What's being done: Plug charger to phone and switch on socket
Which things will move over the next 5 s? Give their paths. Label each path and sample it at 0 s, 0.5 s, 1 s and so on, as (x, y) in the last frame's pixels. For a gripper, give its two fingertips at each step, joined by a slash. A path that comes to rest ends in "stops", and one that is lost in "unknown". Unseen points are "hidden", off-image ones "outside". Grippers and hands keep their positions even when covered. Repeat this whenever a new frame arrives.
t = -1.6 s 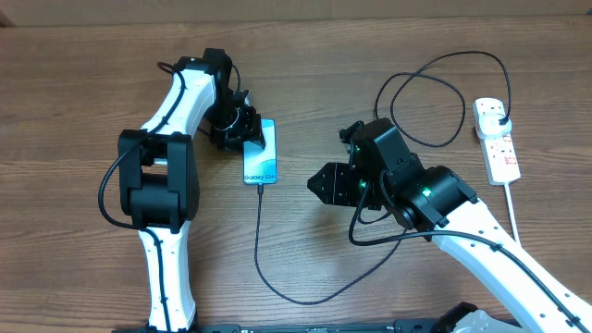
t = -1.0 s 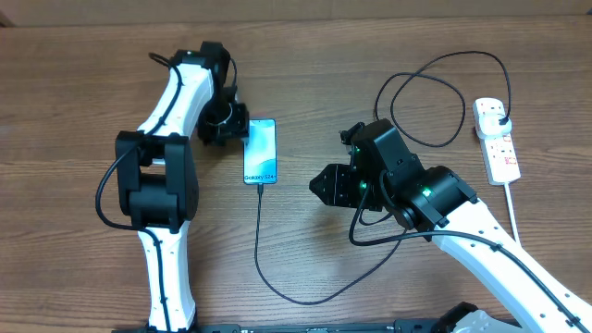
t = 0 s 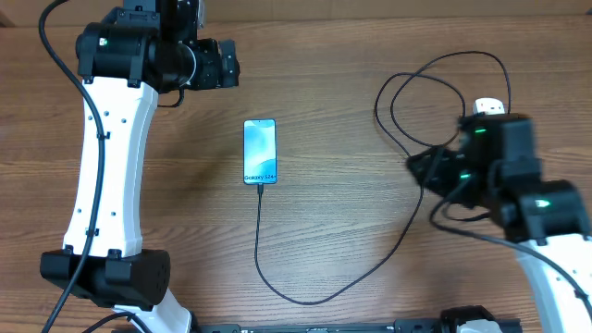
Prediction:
robot's right gripper: (410, 164)/(421, 170) (518, 142)/(524, 150) (544, 132)/(545, 137) (532, 137)/(532, 137) (527, 138)/(527, 138) (513, 135)/(513, 135) (516, 133)/(516, 133) (512, 133)/(512, 133) (510, 134)/(510, 134) (509, 136)/(509, 136) (504, 138)/(504, 138)

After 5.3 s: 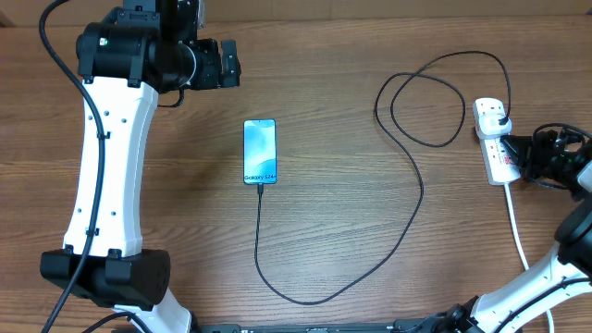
robot's right gripper: (503, 138)/(503, 138) (548, 144)/(548, 144) (542, 94)/(542, 94) (433, 119)/(433, 119) (404, 154)/(447, 169) (408, 154)/(453, 169) (421, 130)/(473, 128) (417, 174)/(466, 166) (411, 187)/(457, 180) stops

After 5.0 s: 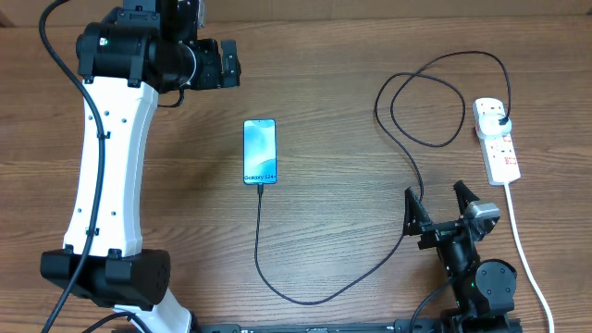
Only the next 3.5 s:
robot's left gripper: (188, 79)/(238, 71) (187, 79)/(237, 71) (153, 89)/(210, 83) (147, 137)/(204, 138) (153, 182)/(206, 182) (158, 196)/(207, 195) stops

